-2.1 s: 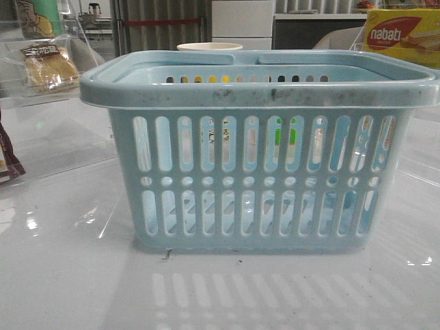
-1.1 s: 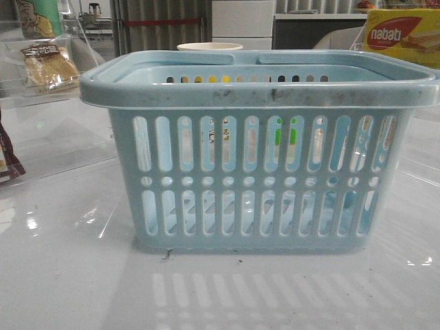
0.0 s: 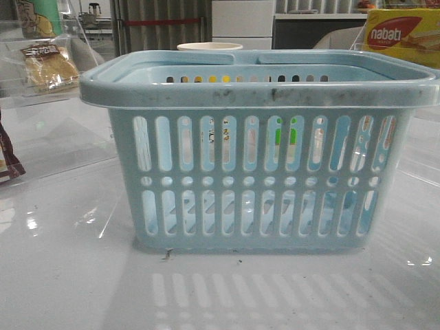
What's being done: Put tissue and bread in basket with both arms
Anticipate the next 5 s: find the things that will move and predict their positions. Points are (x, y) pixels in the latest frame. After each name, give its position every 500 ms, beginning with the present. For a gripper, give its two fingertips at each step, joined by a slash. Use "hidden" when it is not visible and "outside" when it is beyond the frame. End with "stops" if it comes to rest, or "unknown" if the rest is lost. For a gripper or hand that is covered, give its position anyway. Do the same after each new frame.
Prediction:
black tissue pack: hidden hidden hidden hidden hidden hidden hidden hidden (309, 42) (316, 178) (324, 217)
right gripper: outside outside outside outside outside outside outside outside outside (259, 75)/(309, 76) (333, 12)/(392, 8)

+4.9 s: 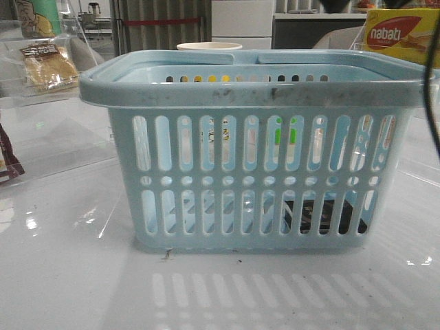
bread in clear wrapper: (49, 67) (49, 67) (49, 67) (49, 66) (53, 66) (56, 66) (56, 30) (126, 6) (198, 46) (204, 117) (208, 173)
left gripper: outside outside (5, 63)/(56, 63) (15, 74)/(63, 72) (29, 76)/(54, 75) (30, 71)/(49, 71) (24, 43)/(39, 43) outside outside outside (220, 102)/(242, 98)

